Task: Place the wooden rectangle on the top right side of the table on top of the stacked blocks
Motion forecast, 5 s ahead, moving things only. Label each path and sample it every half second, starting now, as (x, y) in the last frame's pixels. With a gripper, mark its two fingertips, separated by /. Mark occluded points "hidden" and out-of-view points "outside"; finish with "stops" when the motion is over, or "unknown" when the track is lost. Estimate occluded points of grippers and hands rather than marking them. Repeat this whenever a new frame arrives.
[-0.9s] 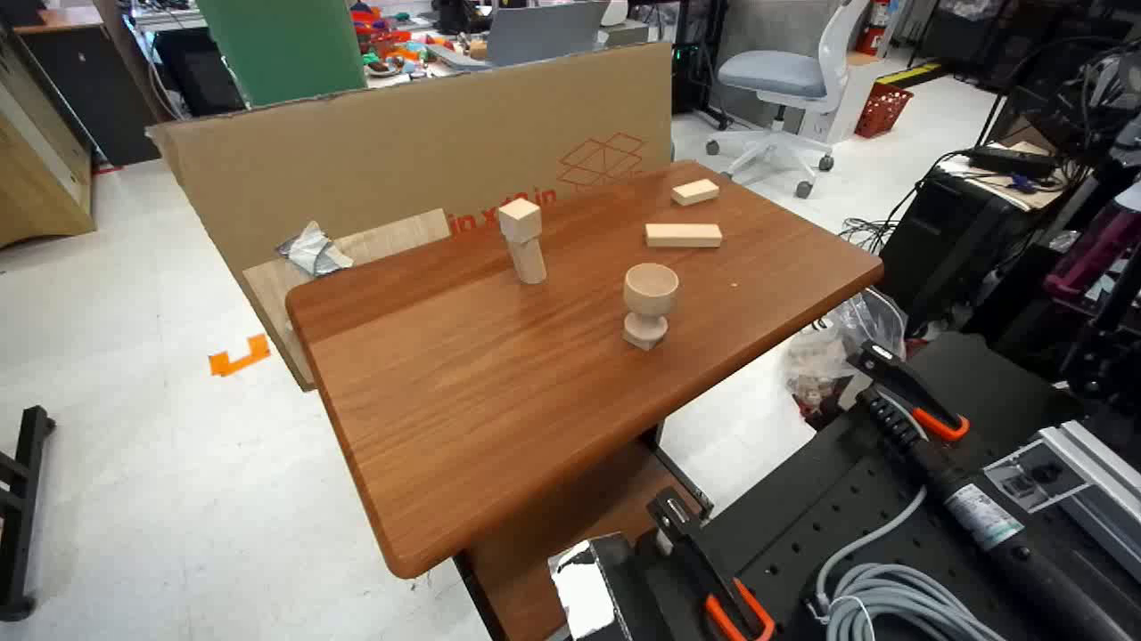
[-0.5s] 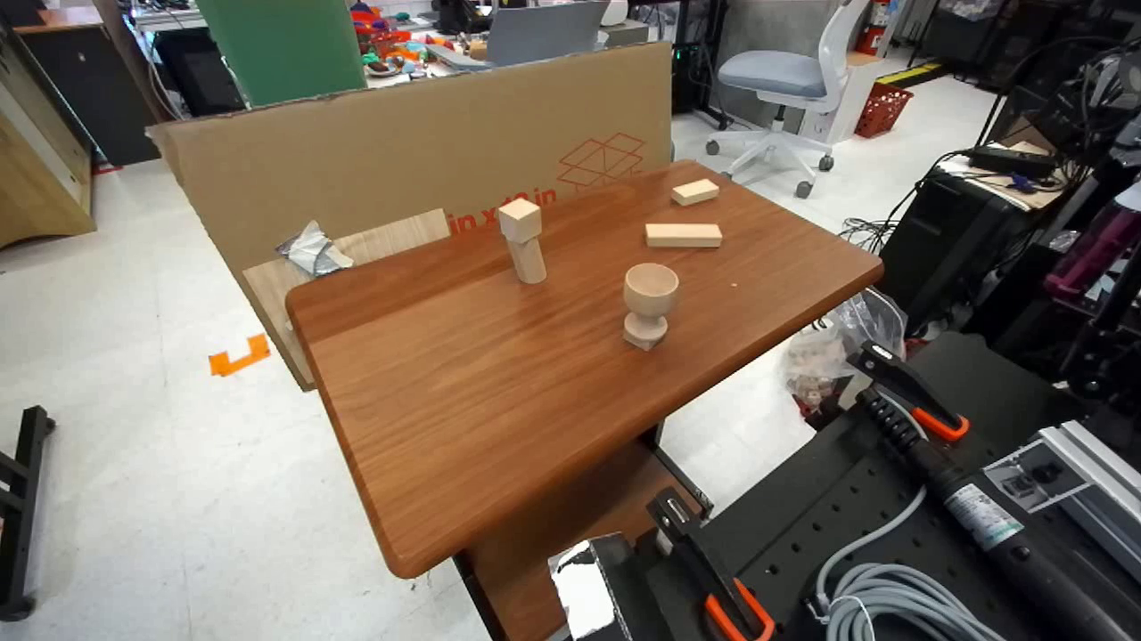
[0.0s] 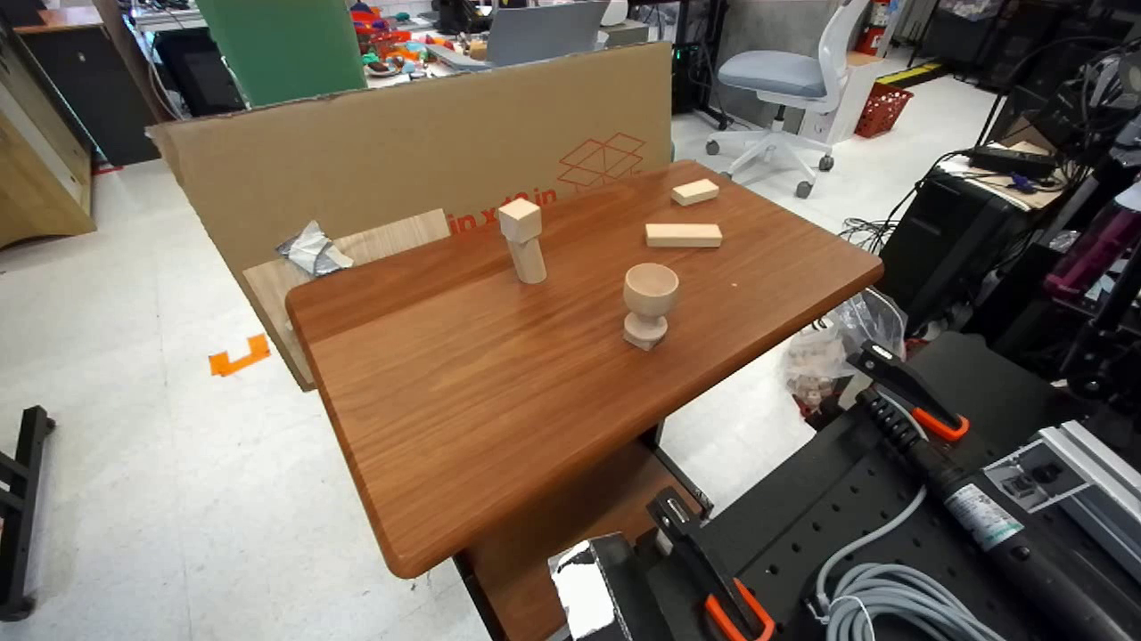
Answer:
gripper: outside outside (905, 57)/(796, 77) (839, 101)/(749, 121) (812, 107)/(736, 124) (788, 127)/(723, 144) (758, 150)/(701, 169) (735, 159)/(681, 179) (726, 178)/(675, 198) (727, 181)/(676, 200) (720, 186)/(681, 201)

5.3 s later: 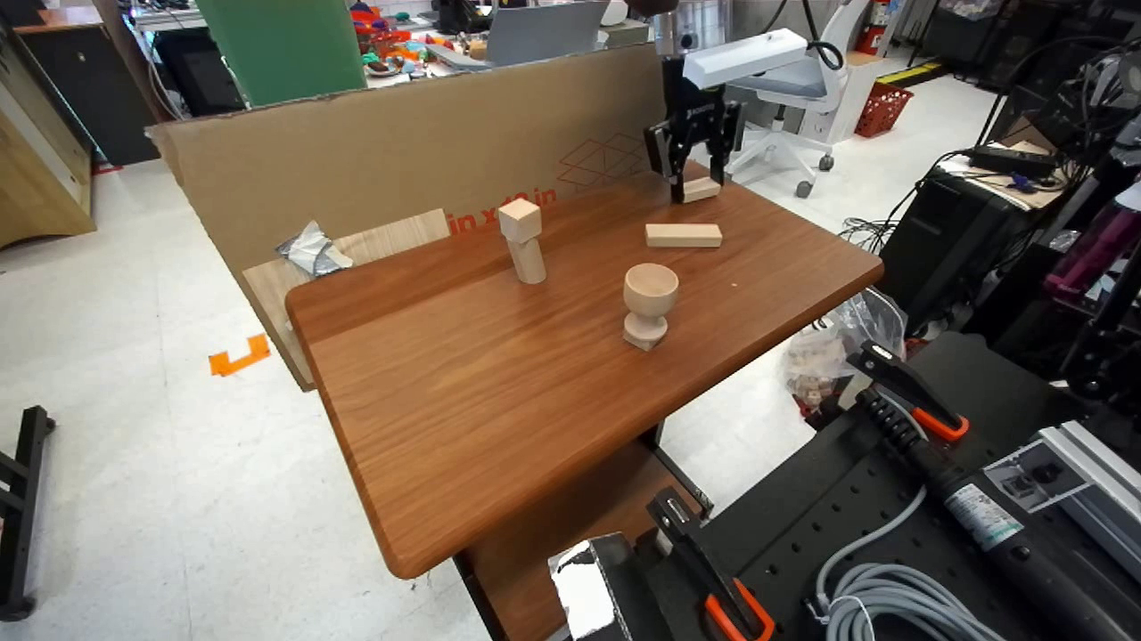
short rectangular wooden block: (697, 189) (671, 151) (620, 137) (596, 144) (577, 154) (557, 164) (540, 174) (532, 183) (524, 193) (518, 200) (516, 201)
gripper: (717, 185)/(681, 199) (692, 148)/(655, 162) (641, 129)/(597, 144) (610, 143)/(560, 162) (600, 146)/(548, 166) (584, 159)/(535, 184) (561, 161)/(517, 190) (551, 173)/(508, 203) (544, 177)/(500, 208) (541, 186)/(495, 219) (545, 163)/(479, 207)

